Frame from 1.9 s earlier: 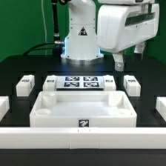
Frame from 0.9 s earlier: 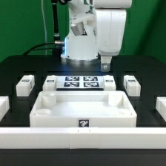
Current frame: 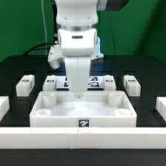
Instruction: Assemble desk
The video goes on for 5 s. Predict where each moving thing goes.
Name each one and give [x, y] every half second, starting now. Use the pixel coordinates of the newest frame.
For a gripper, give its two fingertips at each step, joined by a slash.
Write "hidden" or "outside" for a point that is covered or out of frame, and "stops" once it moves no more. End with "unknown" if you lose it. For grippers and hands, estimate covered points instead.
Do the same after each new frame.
white square tabletop: [83, 110] [83, 110] [83, 110] [91, 112] [100, 115] [115, 116] [118, 116] stops
gripper: [79, 97]/[79, 84] [82, 99]/[81, 88] [82, 94]/[81, 93] [81, 94]/[81, 93] [93, 97]/[93, 96] [113, 100]/[113, 99] [113, 103]/[112, 96] [114, 107]/[111, 93] [114, 106]/[112, 92] [117, 92]/[128, 82] [119, 88]/[139, 81]

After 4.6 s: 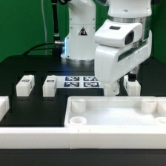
white tagged table leg: [132, 86] [132, 86] [132, 86] [132, 86] [132, 86] [132, 86] [132, 86] [133, 86] [133, 80] [137, 66] [144, 57]
gripper: [118, 92]/[131, 81] [123, 86]/[145, 80] [128, 84]/[153, 81] [129, 82]/[154, 79] [125, 81]/[150, 79] [125, 83]/[149, 82] [125, 87]/[147, 86] [131, 87]/[141, 86] [131, 83]/[142, 81] [134, 73]/[145, 71] [142, 51]/[154, 48]

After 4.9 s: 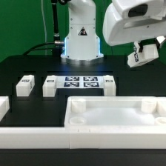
white tagged table leg: [143, 56] [147, 64] [157, 58] [163, 65] [160, 73] [164, 81] [165, 88] [163, 93] [163, 94] stops
gripper: [140, 52]/[152, 50] [143, 54]/[156, 51] [154, 39]/outside [158, 40]/outside [155, 46]/outside [162, 53]/outside [163, 62]/outside [160, 69]/outside [160, 73]/outside [151, 74]/outside [151, 71]/outside

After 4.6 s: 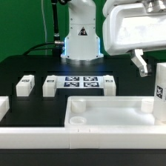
gripper: [151, 74]/outside [153, 67]/outside [153, 70]/outside [155, 79]/outside [160, 77]/outside [158, 77]/outside [161, 76]/outside [152, 78]/outside [150, 80]/outside [160, 77]/outside [162, 76]/outside

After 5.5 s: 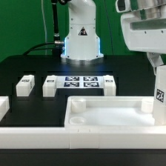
gripper: [163, 76]/outside [156, 76]/outside [153, 77]/outside [160, 79]/outside [163, 78]/outside [158, 78]/outside [159, 77]/outside [150, 78]/outside [149, 81]/outside [158, 80]/outside [157, 78]/outside

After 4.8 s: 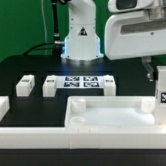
white square tabletop: [118, 116] [118, 116] [118, 115] [118, 116] [118, 116] [118, 116] [118, 116] [118, 116] [117, 116] [116, 115] [114, 114]
white tagged table leg: [163, 96] [163, 96] [164, 97] [164, 97] [164, 96] [164, 96] [164, 96] [164, 96] [162, 96] [161, 96] [159, 96]
gripper: [158, 79]/outside [159, 78]/outside outside outside outside outside [160, 68]/outside [152, 75]/outside [150, 78]/outside [159, 77]/outside [154, 77]/outside

